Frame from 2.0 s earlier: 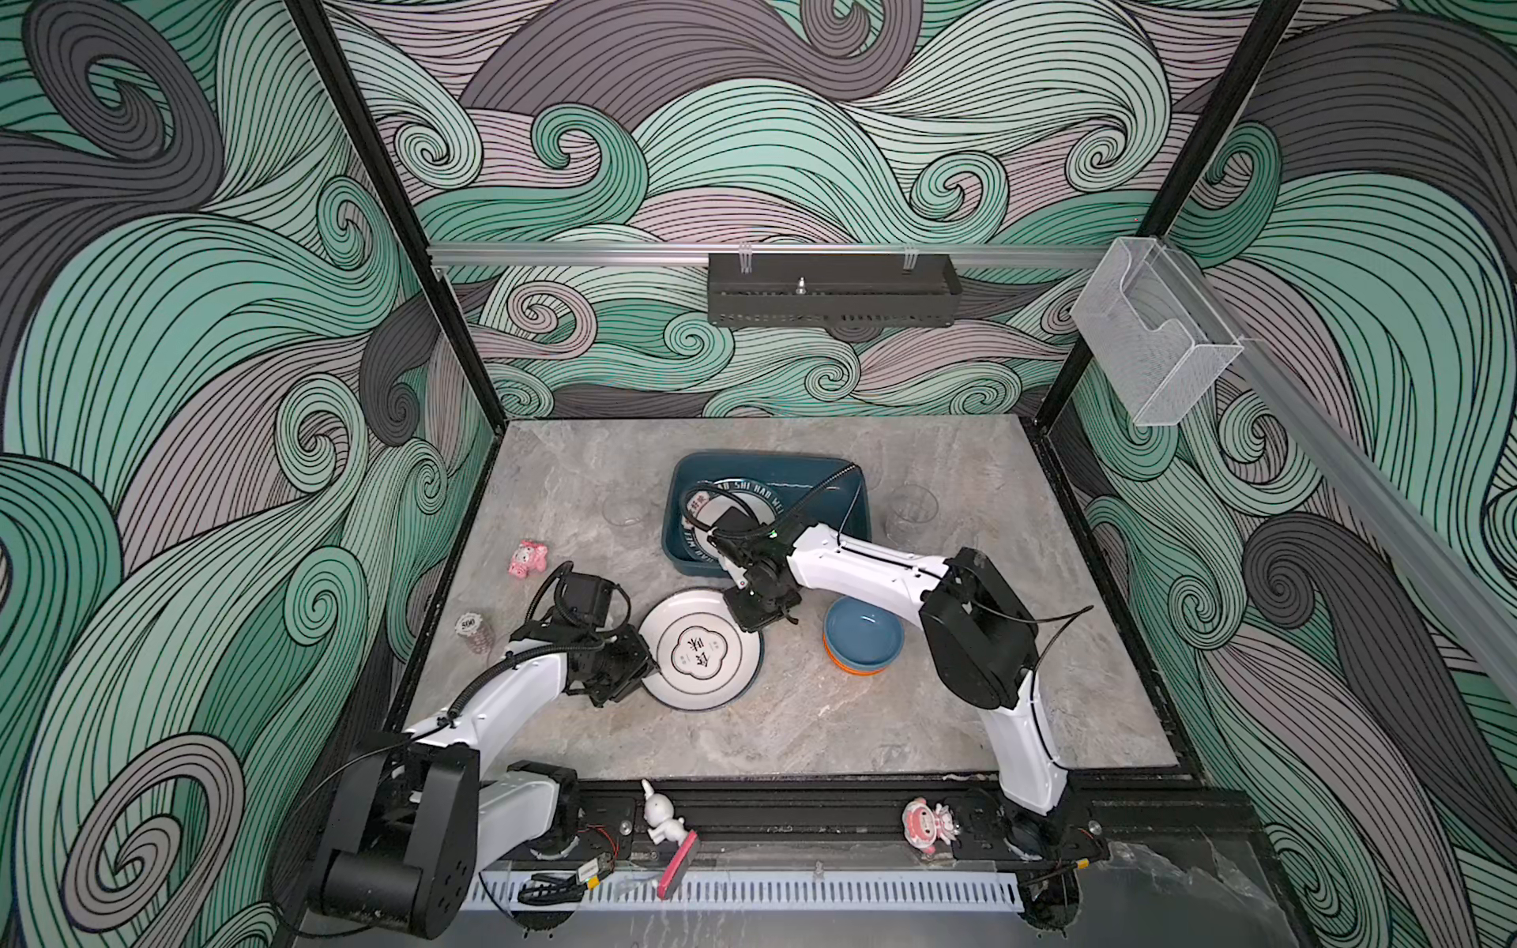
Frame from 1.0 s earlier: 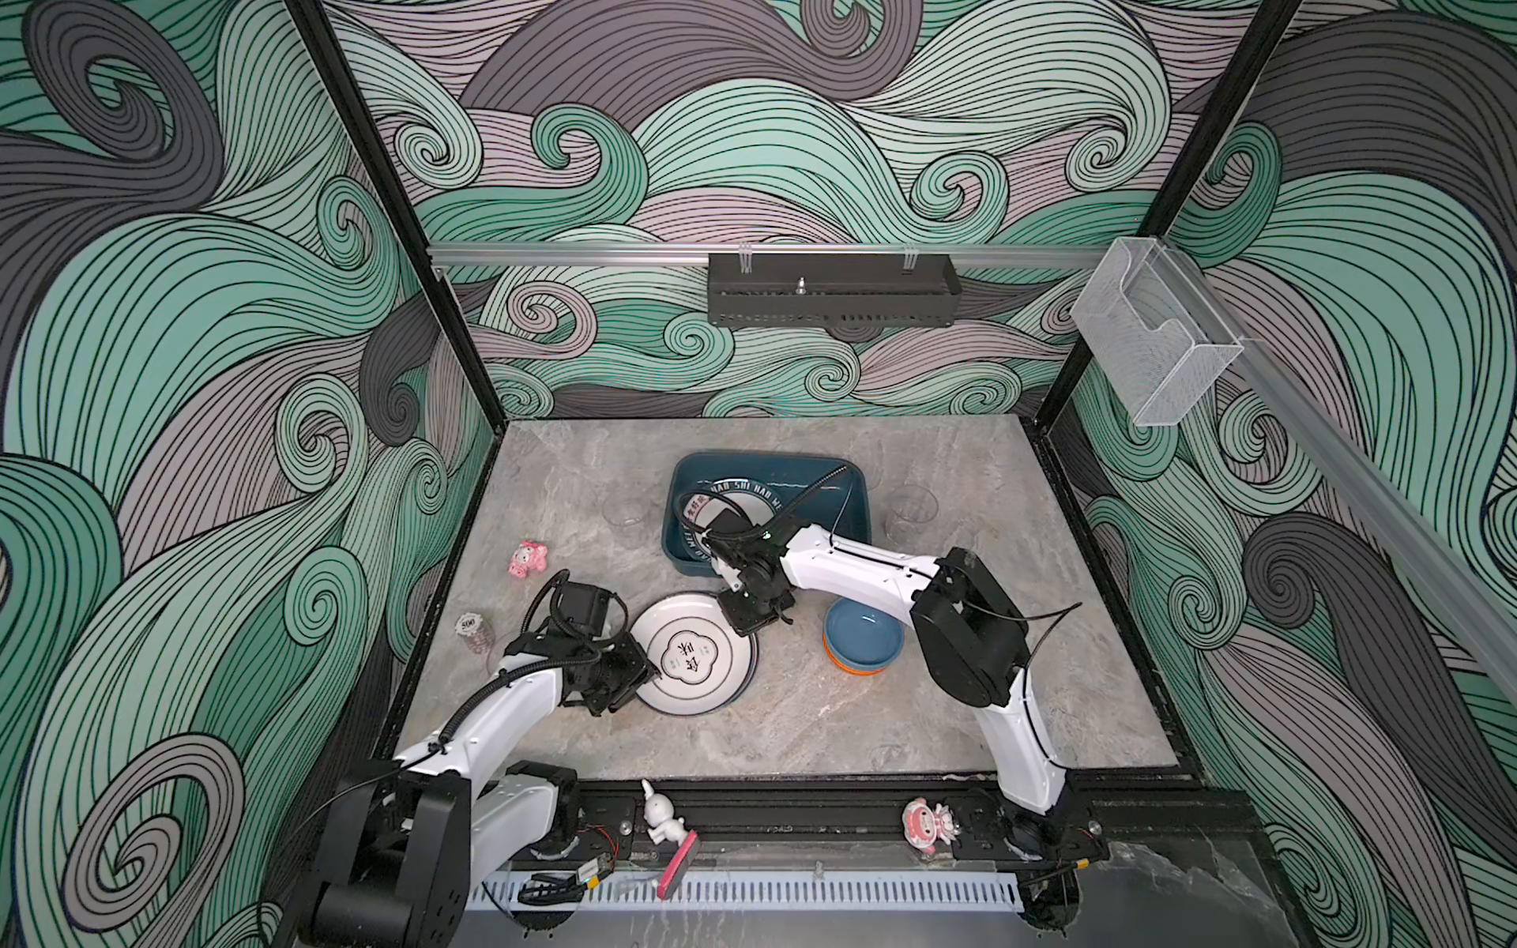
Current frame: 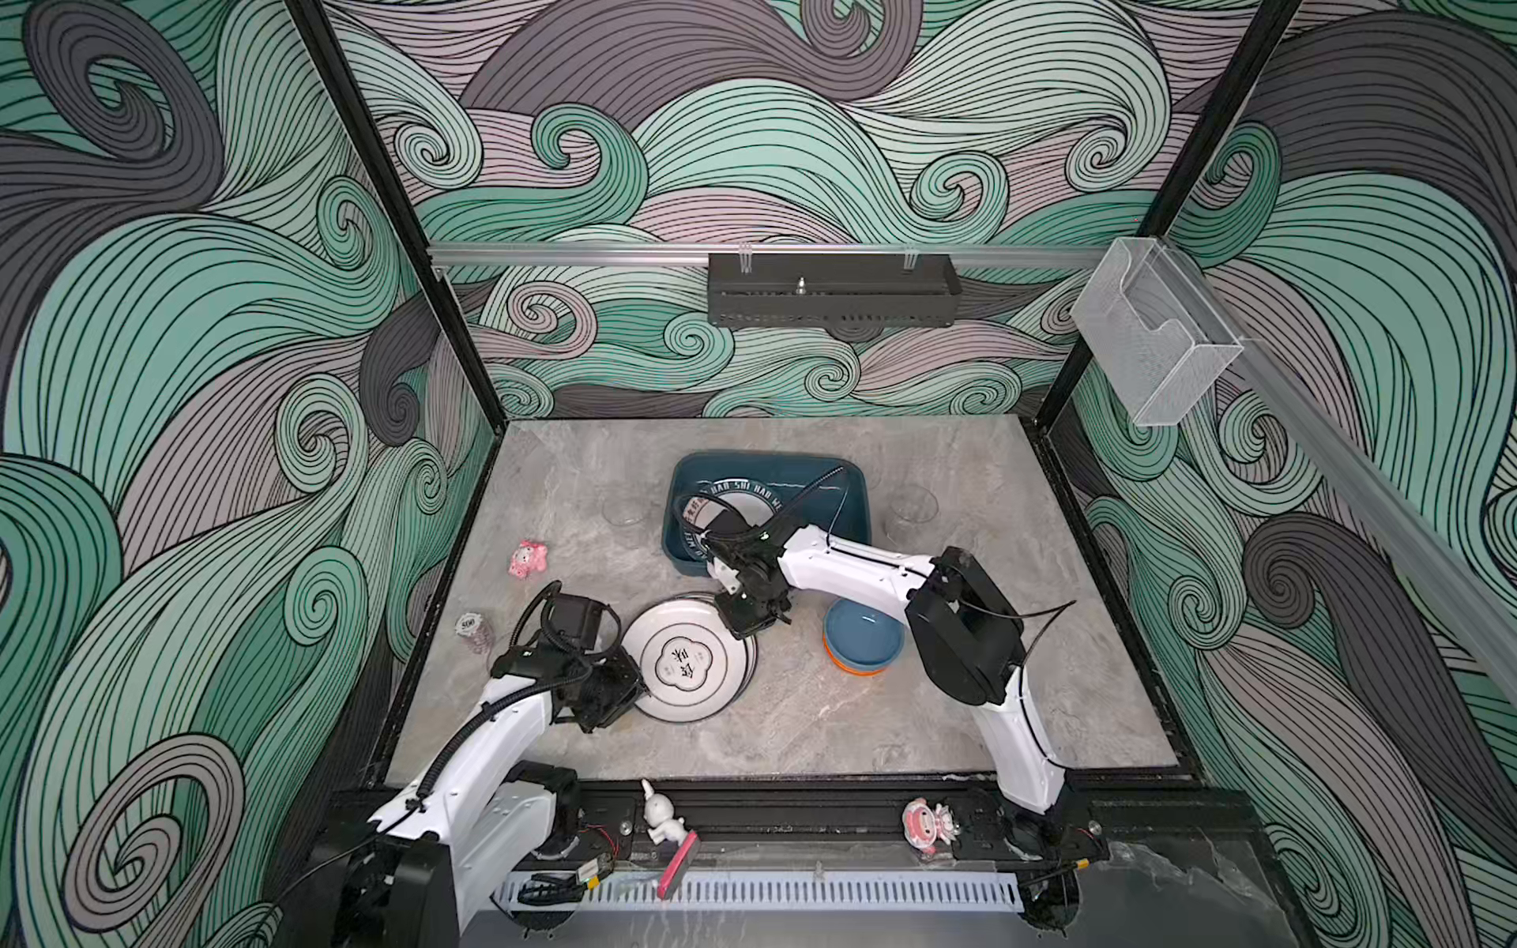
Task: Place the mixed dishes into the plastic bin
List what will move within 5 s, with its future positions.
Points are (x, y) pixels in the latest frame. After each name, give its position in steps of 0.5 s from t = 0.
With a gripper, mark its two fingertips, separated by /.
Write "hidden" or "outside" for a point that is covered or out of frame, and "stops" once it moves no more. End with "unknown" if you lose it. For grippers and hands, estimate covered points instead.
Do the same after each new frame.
white plate with black outline motif: (683, 656) (683, 654) (687, 649) (683, 640) (697, 616) (713, 585) (720, 579) (730, 572) (747, 536) (754, 517) (754, 514)
robot's left gripper: (639, 695)/(648, 685) (642, 690)/(645, 685) (646, 676)/(647, 674) (645, 666)/(646, 665) (656, 646)/(657, 645) (672, 619)/(673, 618) (677, 613)/(678, 612) (671, 618)/(684, 599) (660, 621)/(676, 598) (652, 629)/(671, 604) (652, 638)/(671, 612)
robot's right gripper: (736, 635)/(741, 633) (736, 634)/(741, 632) (735, 633)/(746, 628) (746, 606)/(760, 601) (776, 585)/(792, 585) (774, 573)/(789, 577) (770, 567)/(773, 568) (781, 561)/(783, 562) (803, 531)/(805, 532) (802, 506)/(804, 507) (796, 506)/(798, 507)

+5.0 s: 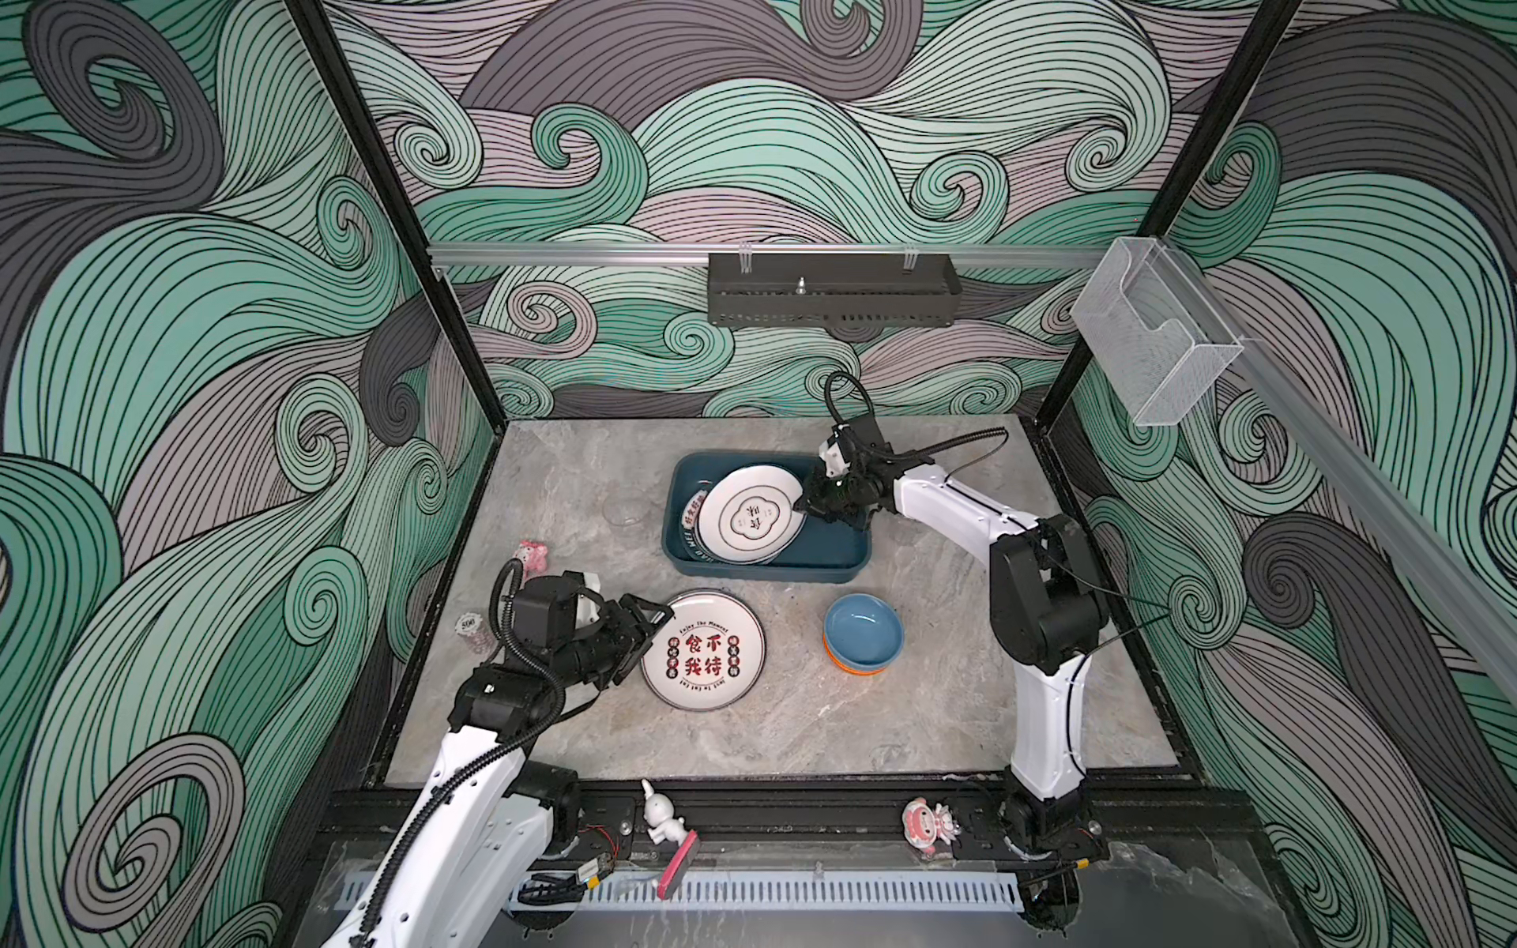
robot's left gripper: (652, 638)/(671, 612) (652, 639)/(671, 613) (652, 641)/(671, 615) (652, 643)/(671, 616) (652, 643)/(672, 617) (652, 645)/(671, 619) (641, 660)/(663, 632) (629, 673)/(650, 651) (638, 673)/(651, 659) (657, 662)/(661, 658) (658, 657)/(659, 656)
robot's right gripper: (796, 506)/(797, 507) (792, 504)/(793, 505) (790, 507)/(792, 508) (789, 510)/(791, 511) (787, 515)/(793, 518) (787, 516)/(795, 520) (796, 514)/(805, 518) (811, 560)/(822, 563) (814, 576)/(825, 578) stops

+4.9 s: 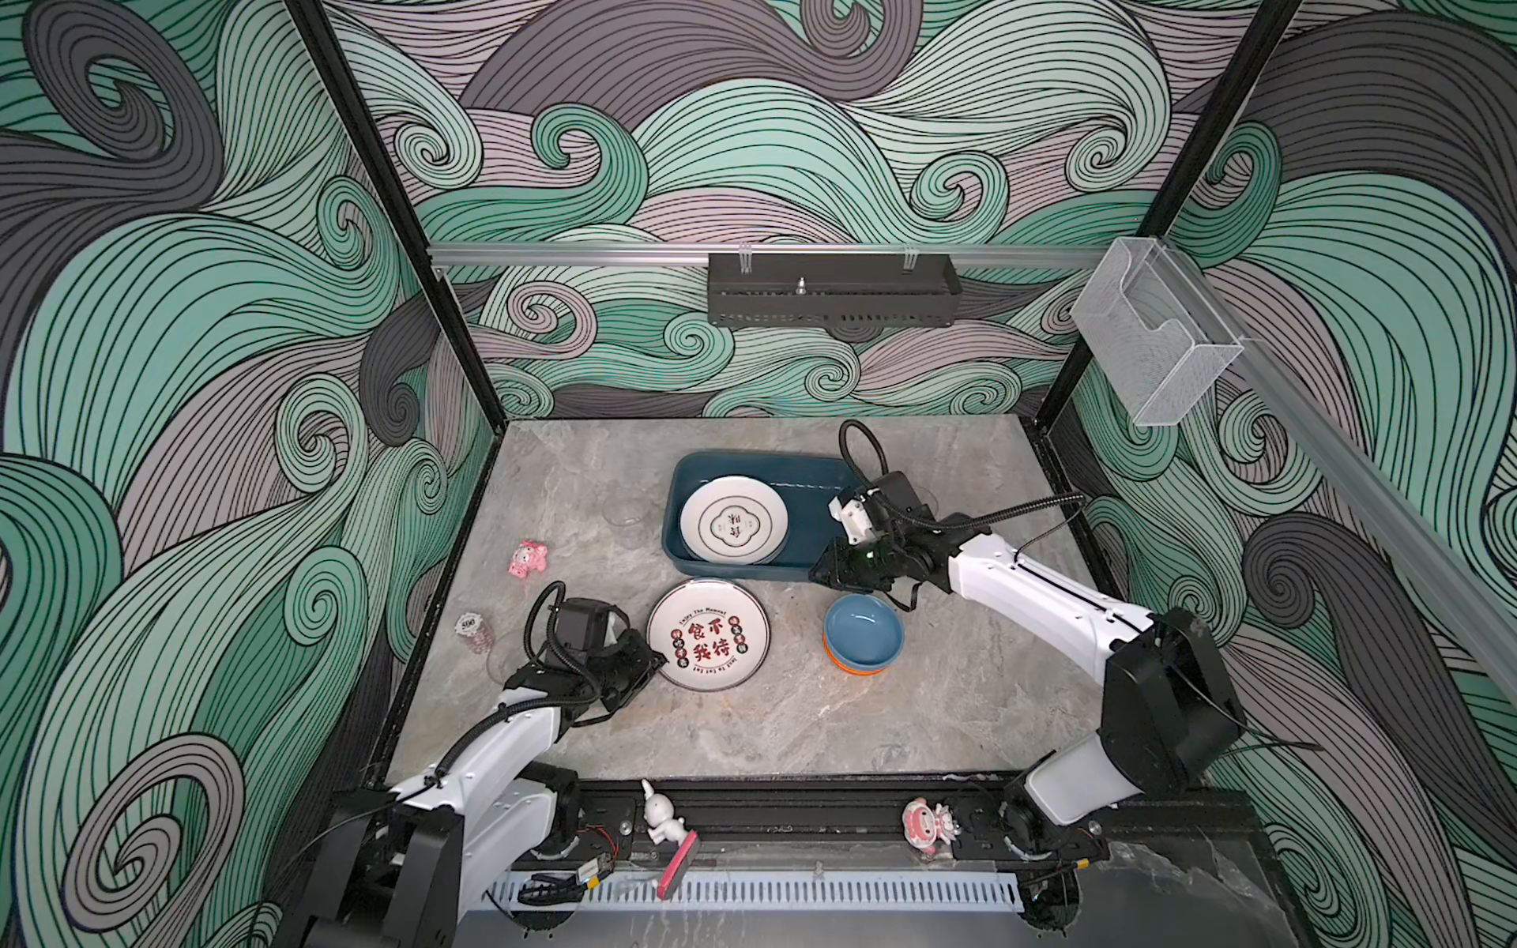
white plate with red characters: (709, 635) (700, 635) (707, 619) (718, 601) (723, 595) (725, 592) (742, 562) (746, 539) (748, 522) stops
robot's left gripper: (660, 658)/(661, 656) (652, 664)/(653, 663) (659, 637)/(659, 636) (670, 624)/(671, 623) (672, 621)/(672, 620) (666, 624)/(675, 613) (655, 623)/(670, 602) stops
robot's right gripper: (810, 577)/(821, 579) (808, 578)/(819, 579) (798, 574)/(811, 577) (781, 567)/(793, 572) (773, 574)/(779, 576) (776, 572)/(778, 573) (793, 547)/(794, 547) (799, 508)/(800, 508) stops

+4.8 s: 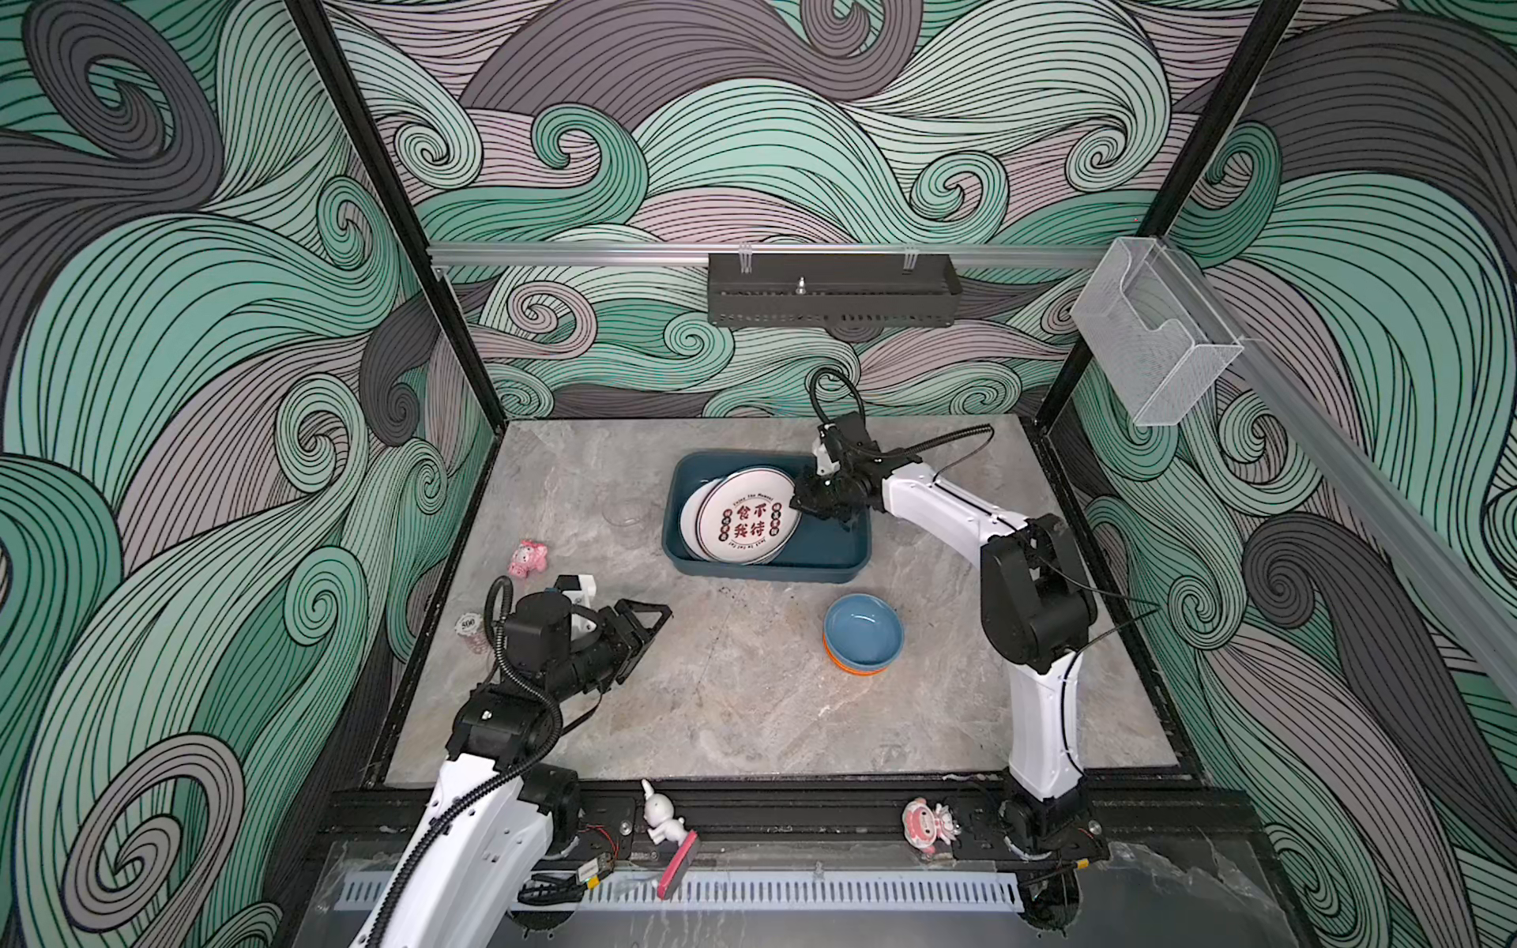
robot's left gripper: (653, 634)/(669, 611) (653, 634)/(669, 612) (653, 637)/(669, 615) (653, 638)/(669, 616) (653, 641)/(669, 619) (653, 642)/(669, 619) (653, 638)/(676, 614) (665, 628)/(690, 606) (702, 630)/(730, 614) (732, 644)/(763, 634) (736, 647)/(766, 638)
robot's right gripper: (793, 503)/(795, 504) (790, 501)/(792, 502) (789, 502)/(790, 503) (787, 504)/(791, 506) (788, 513)/(793, 515) (792, 519)/(800, 522) (812, 518)/(827, 522) (844, 556)/(861, 559) (889, 593)/(910, 597) (897, 626)/(917, 630) (895, 635)/(910, 638)

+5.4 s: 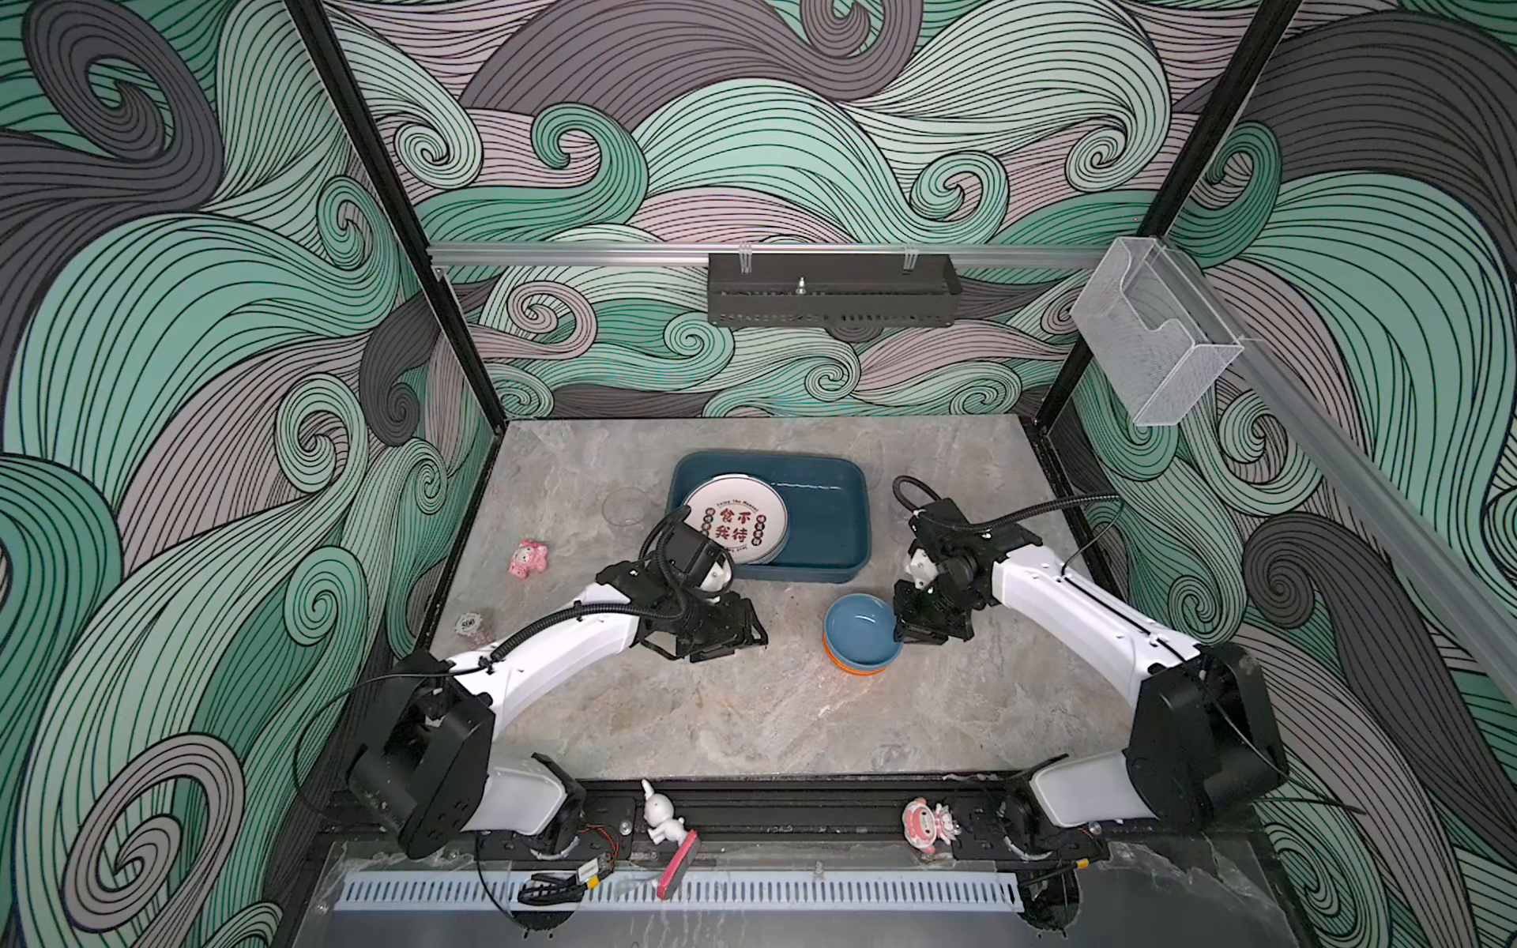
blue bowl: (863, 630) (865, 627) (861, 593) (846, 549) (831, 511) (827, 504) stops
robot's left gripper: (736, 647)/(766, 638) (736, 647)/(766, 639) (731, 637)/(762, 629) (719, 626)/(752, 618) (712, 630)/(745, 622) (706, 637)/(740, 628) (704, 639)/(737, 630) (704, 640)/(737, 630) (703, 641)/(736, 631) (699, 635)/(732, 625) (711, 626)/(744, 620)
robot's right gripper: (895, 638)/(901, 639) (899, 638)/(901, 639) (897, 604)/(899, 604) (882, 552)/(884, 552) (861, 512)/(863, 512) (852, 490)/(854, 490) (855, 496)/(856, 496) (851, 502)/(853, 502) (847, 497)/(855, 500) (857, 477)/(870, 480) (875, 538)/(891, 541)

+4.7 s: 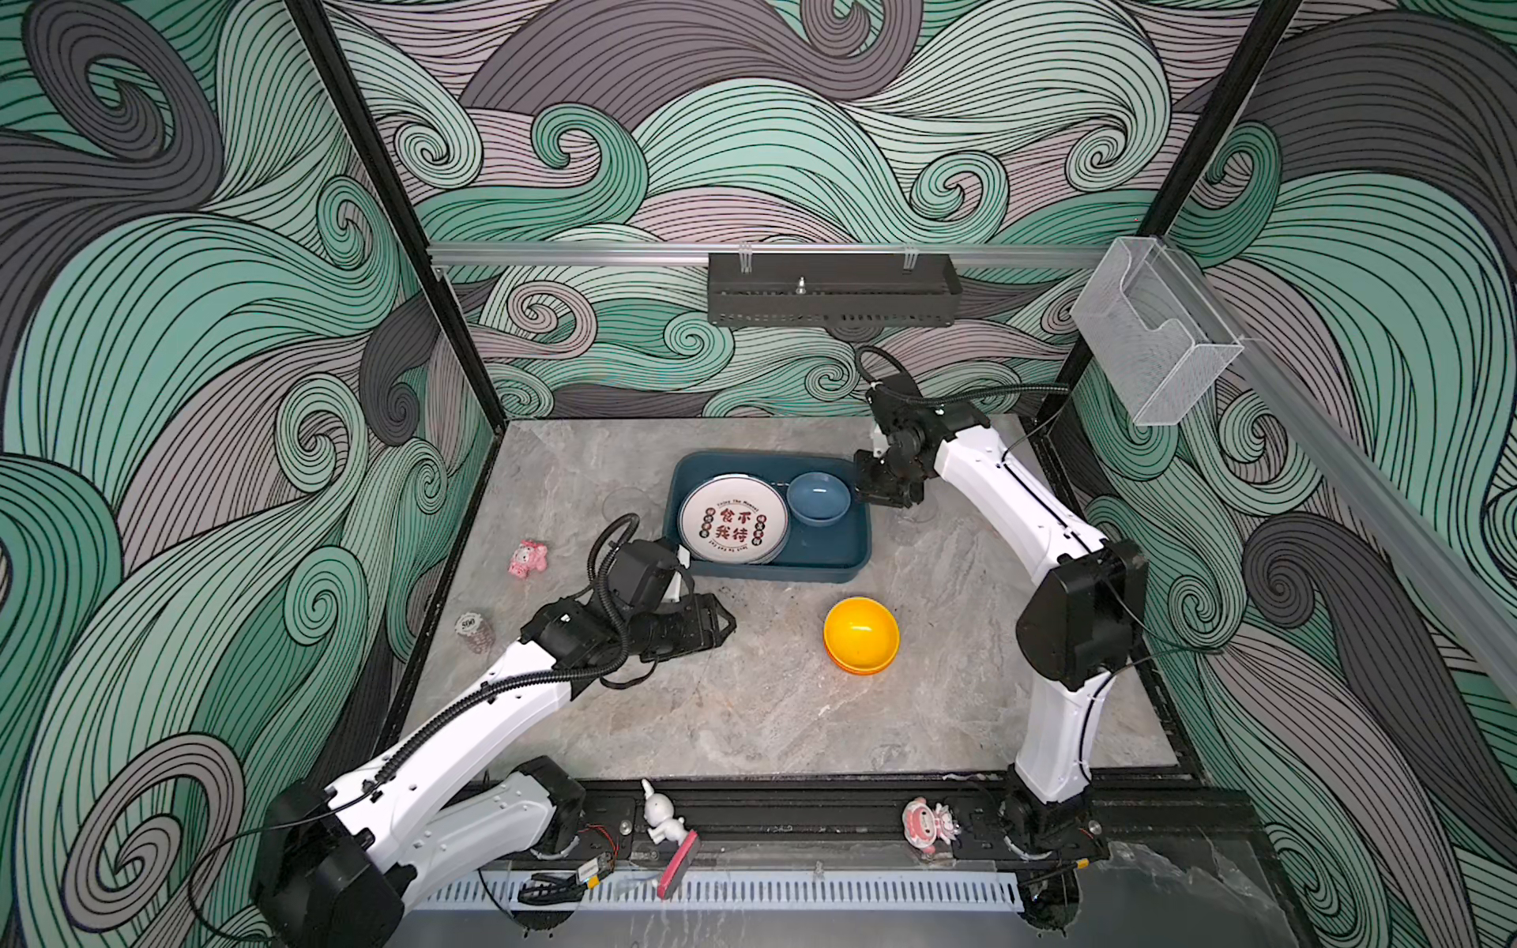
yellow bowl: (860, 633) (860, 633) (860, 633) (860, 633) (860, 633) (864, 633) (866, 621) (858, 585) (841, 542) (824, 497) (820, 479)
robot's left gripper: (700, 631)/(733, 623) (727, 620)/(760, 614) (748, 632)/(780, 628) (753, 638)/(785, 636) (750, 642)/(782, 639) (749, 643)/(781, 640) (748, 642)/(779, 639) (729, 622)/(762, 619) (686, 608)/(723, 602) stops
robot's right gripper: (858, 497)/(873, 500) (886, 568)/(902, 571) (902, 616)/(920, 620) (892, 627)/(909, 630) (888, 634)/(896, 636) (895, 638)/(898, 639) (900, 628)/(903, 628) (895, 598)/(897, 598) (873, 546)/(875, 546) (856, 499)/(857, 500) (849, 481)/(851, 481)

